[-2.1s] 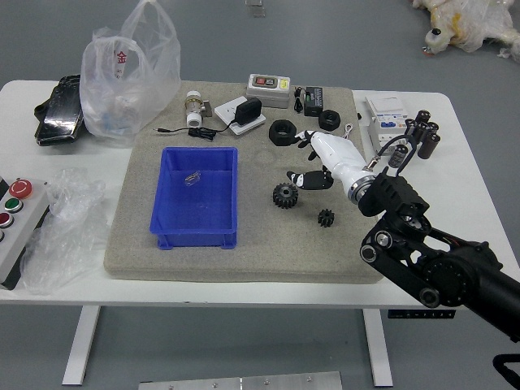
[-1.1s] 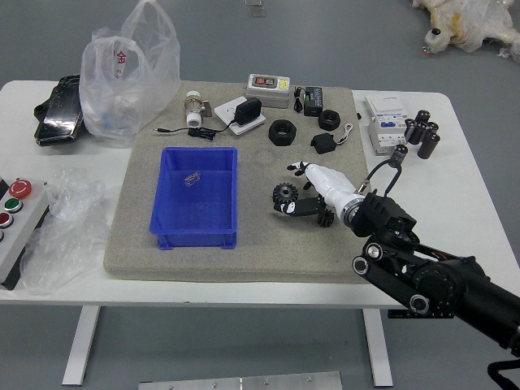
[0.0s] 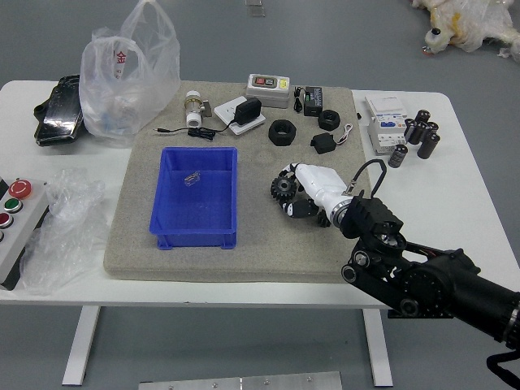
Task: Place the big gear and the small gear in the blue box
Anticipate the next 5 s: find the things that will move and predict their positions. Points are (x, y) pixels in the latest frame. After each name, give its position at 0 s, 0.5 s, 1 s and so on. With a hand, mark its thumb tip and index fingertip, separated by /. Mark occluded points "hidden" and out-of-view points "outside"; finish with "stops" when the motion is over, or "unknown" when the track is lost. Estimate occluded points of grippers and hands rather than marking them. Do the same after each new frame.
big black gear: (284, 188) (229, 158) (208, 180) (205, 195) stops
white and black robot hand: (281, 202)/(280, 175) (232, 178)/(225, 140) (216, 197)/(200, 161) (227, 182)/(212, 142) (289, 177)/(288, 138) (323, 193)/(329, 155) (319, 210)/(325, 172) (325, 211)/(331, 175) (326, 206)/(332, 171) (327, 211)/(332, 178) (334, 213)/(340, 183)

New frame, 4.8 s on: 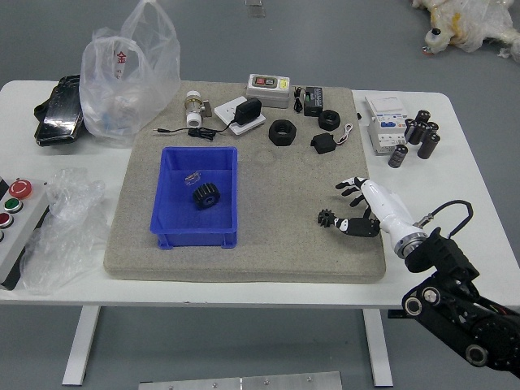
small black gear: (326, 218) (326, 218) (325, 213) (324, 207) (323, 202) (322, 197) (321, 194) (321, 194) (312, 177) (248, 160) (199, 173)
white and black robot hand: (331, 219)/(336, 187) (338, 204)/(344, 176) (332, 201)/(338, 172) (326, 198)/(332, 167) (321, 195)/(325, 163) (315, 192)/(319, 158) (309, 197)/(313, 163) (310, 202)/(310, 175) (305, 184)/(305, 163) (246, 169)/(241, 148) (197, 182)/(187, 159)
human hand on the left: outside outside outside outside outside outside outside (128, 15)/(123, 29) (180, 49)/(175, 61) (197, 68)/(191, 76) (187, 72)/(189, 79)
human hand on the right: outside outside outside outside outside outside (193, 7)/(197, 15) (286, 24)/(289, 32) (315, 62)/(318, 68) (327, 79)/(337, 85) (327, 80)/(342, 87)

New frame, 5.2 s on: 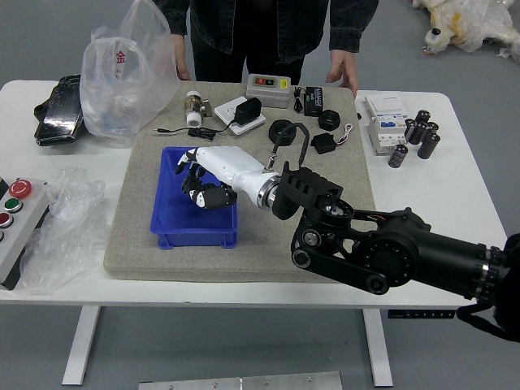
big black gear: (206, 196) (206, 196) (207, 184) (209, 180) stops
small black gear: (192, 185) (206, 226) (206, 214) (208, 209) stops
blue box: (196, 197) (196, 197) (197, 186) (199, 181) stops
beige mat: (245, 184) (245, 184) (245, 174) (247, 169) stops
small wire clip: hidden (193, 178) (194, 168) (196, 164) stops
white and metal valve: (196, 109) (196, 109) (197, 101) stops
white socket with black adapter: (240, 115) (240, 115) (240, 106) stops
black power supply with cable: (311, 101) (311, 101) (310, 93) stops
large black nut: (282, 132) (282, 132) (282, 124) stops
small black ring: (329, 120) (329, 120) (328, 112) stops
black charger with white cable: (327, 142) (327, 142) (326, 133) (325, 129) stops
white and black robot hand: (190, 193)/(177, 171) (197, 197)/(182, 163) (251, 122)/(248, 93) (310, 76)/(314, 55) (393, 31)/(339, 37) (410, 23)/(345, 28) (431, 26)/(378, 29) (437, 43)/(405, 45) (433, 65)/(417, 64) (391, 82)/(393, 74) (353, 96)/(362, 87)
human hand on the left: (183, 71)/(189, 80) (180, 75)/(184, 80) (186, 67)/(181, 72) (180, 11)/(184, 24) (109, 29)/(99, 38) outside outside outside outside outside outside
human hand on the right: (327, 80)/(343, 88) (327, 82)/(344, 89) (326, 67)/(331, 74) (282, 52)/(291, 56) outside outside outside outside outside outside outside

